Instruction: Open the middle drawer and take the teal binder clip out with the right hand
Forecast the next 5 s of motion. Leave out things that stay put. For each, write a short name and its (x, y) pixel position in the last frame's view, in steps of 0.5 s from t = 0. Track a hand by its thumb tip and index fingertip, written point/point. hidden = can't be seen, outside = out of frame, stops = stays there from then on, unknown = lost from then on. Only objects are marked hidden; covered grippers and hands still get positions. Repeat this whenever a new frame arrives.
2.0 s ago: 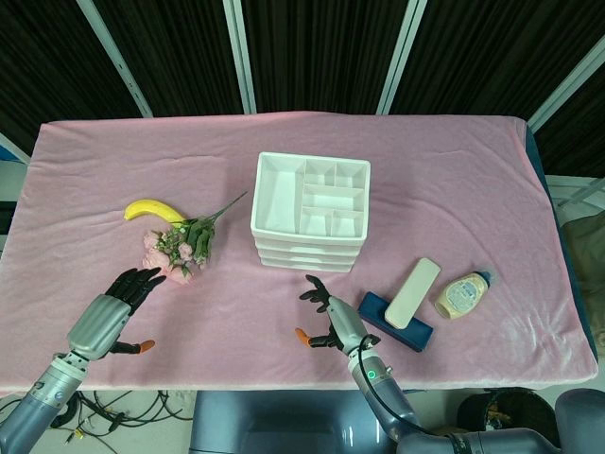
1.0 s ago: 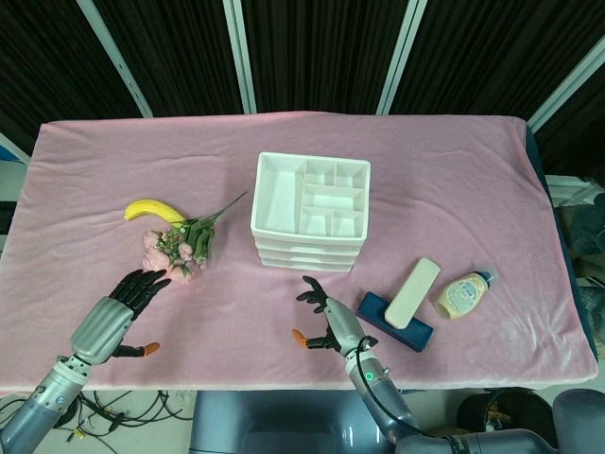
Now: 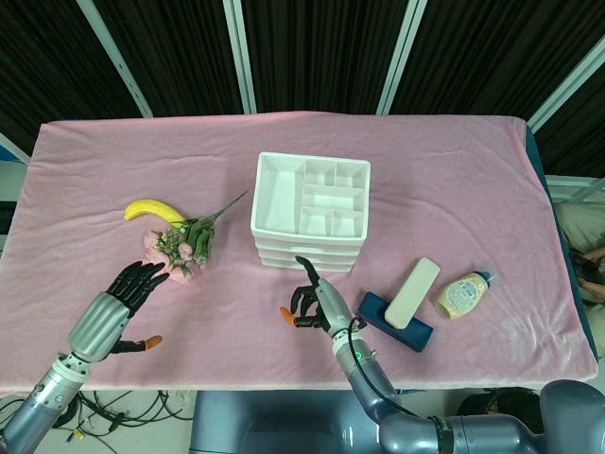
clear plastic drawer: (308, 227) (308, 227) (308, 227) (308, 227) (307, 227) (307, 231) (305, 239) stops
left robot hand: (162, 338)/(169, 275) (161, 336)/(167, 273) (161, 336)/(166, 272) (160, 335)/(166, 271) (160, 335)/(167, 272) (160, 335)/(168, 273) (160, 336)/(168, 274) (159, 336)/(167, 274) (156, 336)/(163, 274) (141, 326)/(142, 262) (141, 325)/(142, 261)
right robot hand: (281, 307)/(296, 256) (278, 299)/(295, 249) (279, 289)/(294, 248) (276, 284)/(289, 248) (273, 285)/(288, 247) (271, 293)/(288, 252) (270, 308)/(284, 265) (271, 326)/(283, 275) (278, 335)/(284, 278) (303, 301)/(303, 245) (320, 291)/(319, 249)

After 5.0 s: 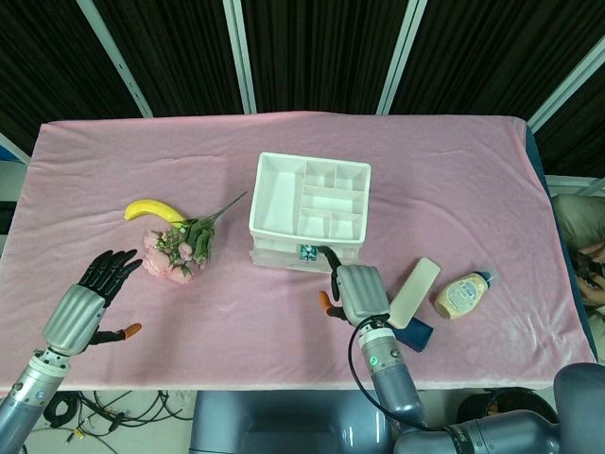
clear plastic drawer: (307, 243) (307, 245) (304, 257) (302, 269) stops
small green and black circuit module: (309, 252) (309, 255) (305, 268) (302, 281) (304, 283) (304, 283) hidden hidden hidden hidden hidden
teal binder clip: hidden hidden (283, 246) (281, 254) stops
right robot hand: (320, 291)/(319, 249) (320, 300)/(315, 262) (318, 312)/(311, 281) (313, 327)/(305, 294) (308, 332)/(298, 285) (297, 327)/(280, 273) (290, 299)/(268, 265) (286, 288)/(266, 266) (289, 287)/(272, 269) (294, 288)/(277, 271) (302, 288)/(288, 271)

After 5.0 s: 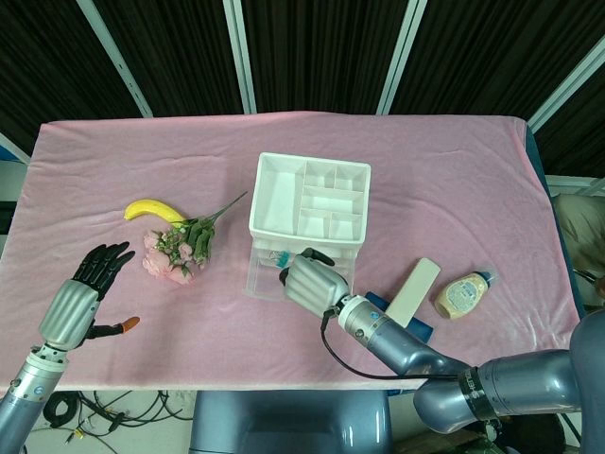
right robot hand: (302, 288)/(288, 271) (302, 292)/(290, 279) (303, 291)/(294, 279) (303, 290)/(297, 278) (303, 290)/(298, 278) (302, 288)/(295, 276) (313, 283)/(304, 270) (371, 265)/(363, 250) (435, 271)/(426, 254) (435, 287)/(428, 270) (440, 293)/(429, 267)

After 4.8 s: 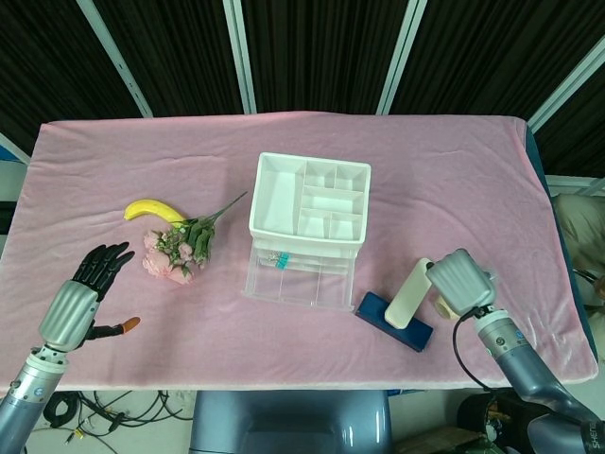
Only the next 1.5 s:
left robot hand: (140, 319)/(134, 253) (139, 319)/(134, 253) (134, 319)/(130, 253) (104, 320)/(100, 253)
right robot hand: (438, 289)/(432, 271) (443, 298)/(425, 261) (464, 304)/(441, 242) (511, 339)/(510, 279)

